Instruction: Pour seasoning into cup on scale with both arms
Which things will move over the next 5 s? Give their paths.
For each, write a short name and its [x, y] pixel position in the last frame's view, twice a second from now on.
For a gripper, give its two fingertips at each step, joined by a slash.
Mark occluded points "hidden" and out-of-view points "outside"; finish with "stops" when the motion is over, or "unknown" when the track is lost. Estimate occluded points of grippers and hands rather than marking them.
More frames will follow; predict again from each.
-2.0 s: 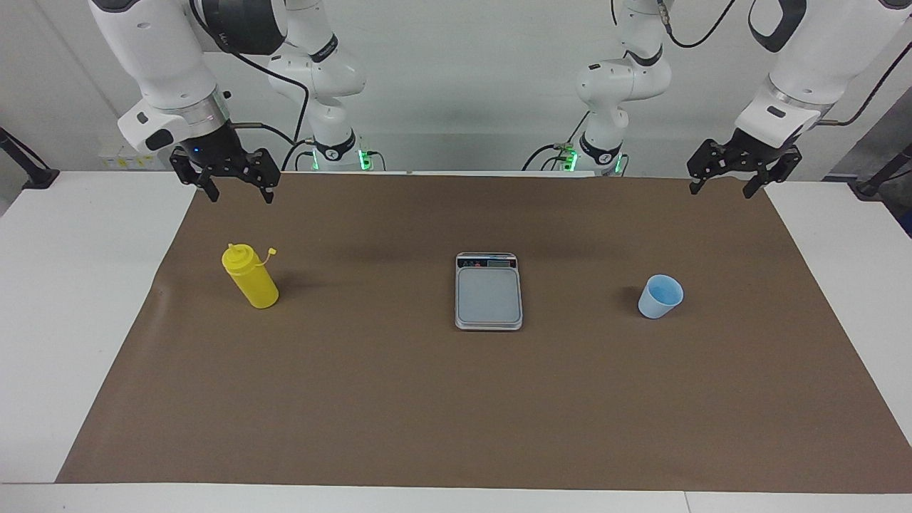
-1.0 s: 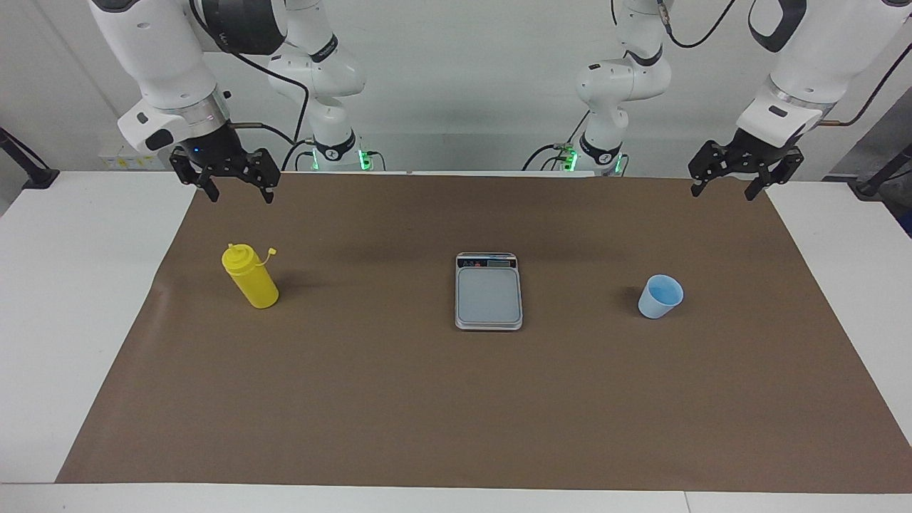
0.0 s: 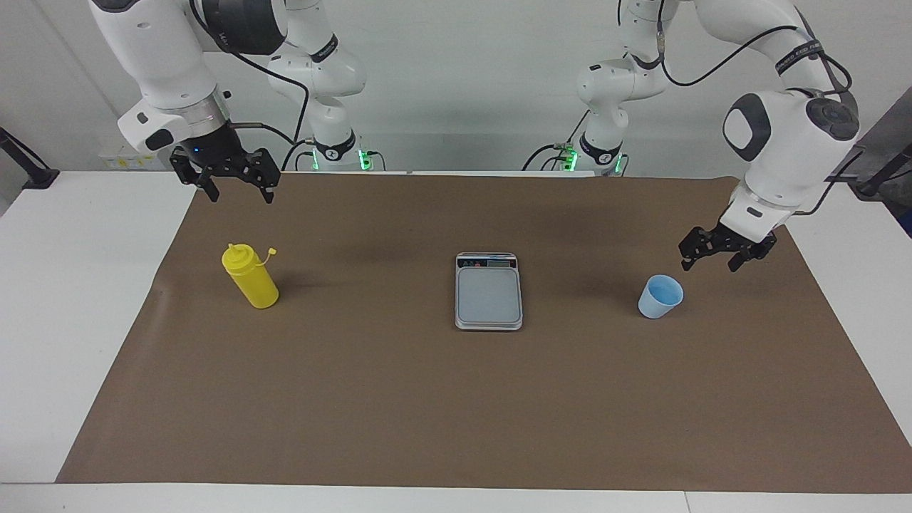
light blue cup: [660, 296] [660, 296] [660, 296] [661, 297] [671, 297] [652, 290] [573, 277] [514, 276] [495, 287] stops
robot's left gripper: [689, 268]/[733, 268] [676, 291]/[715, 289] [670, 298]/[707, 296] [670, 301]/[692, 297] [683, 298]/[685, 298] [687, 288]/[688, 288] [581, 277]/[583, 276] [517, 277]/[519, 277] [510, 286]/[512, 286] [507, 290]/[509, 290] [500, 291]/[519, 288]

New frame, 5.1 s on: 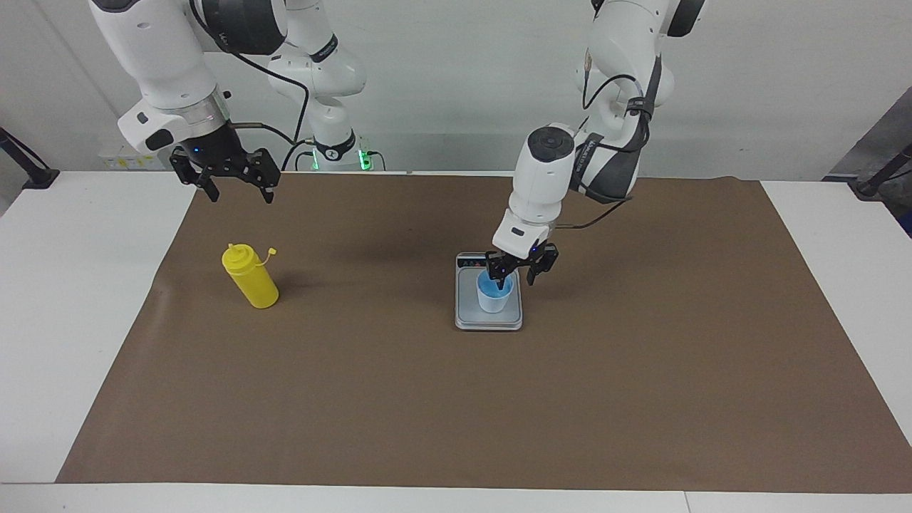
robot's left gripper: [501, 290]/[526, 285] [563, 270]/[607, 265] [647, 249]/[694, 249] [673, 217]/[722, 217] [690, 204]/[742, 207] [696, 203]/[747, 205] stops
robot's right gripper: [218, 198]/[268, 199] [218, 198]/[268, 199] [208, 199]/[259, 202] [194, 212]/[232, 228] [186, 247]/[207, 272] [198, 267]/[214, 295] [226, 272]/[237, 300] [243, 262]/[252, 290] [253, 259]/[260, 283] [254, 272]/[255, 295] [268, 282]/[263, 305]

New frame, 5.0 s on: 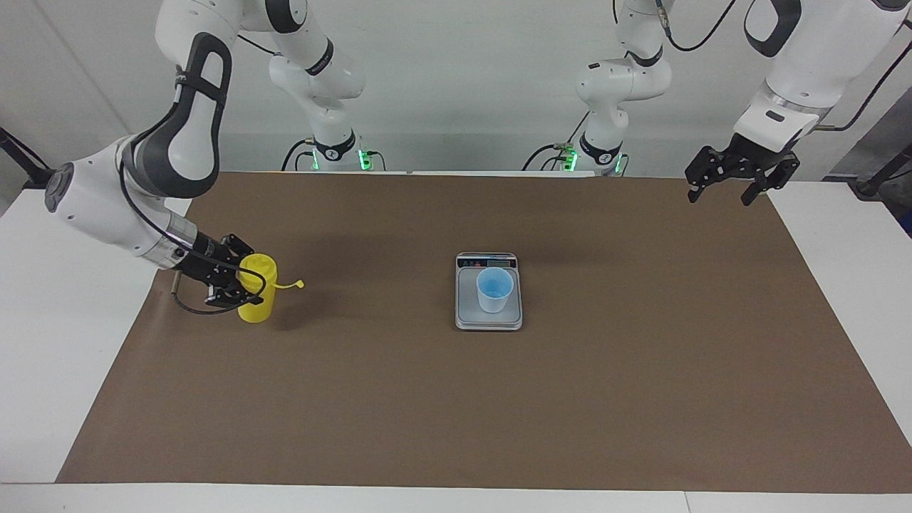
yellow squeeze bottle: [256, 288] [313, 290] [375, 289] [402, 296] [420, 308] [436, 315] [443, 309] [443, 309] [446, 309] [428, 309] [389, 304]
robot's right gripper: [269, 282]/[264, 306] [319, 292]/[313, 315] [385, 282]/[381, 303] [411, 290]/[412, 310] [431, 300]/[439, 317] [434, 312]/[448, 326] [440, 305]/[457, 317] [438, 307]/[456, 318] [441, 308]/[461, 318] [429, 304]/[445, 316] [391, 295]/[399, 311]

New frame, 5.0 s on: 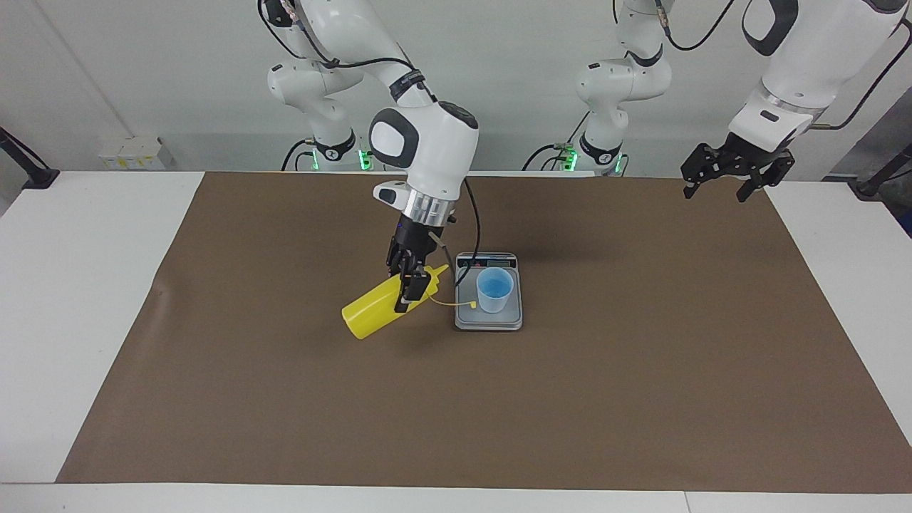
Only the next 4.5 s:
yellow squeeze bottle: [388, 304] [365, 296] [335, 288] [294, 267] [299, 261] [301, 272] stops
robot's right gripper: [391, 295]/[398, 311] [371, 286]/[375, 306] [327, 275]/[334, 296] [294, 258]/[302, 276] [300, 252]/[310, 267] [295, 245]/[313, 269] [265, 251]/[289, 269] [257, 240]/[296, 251] [238, 217]/[283, 224] [225, 214]/[273, 218]

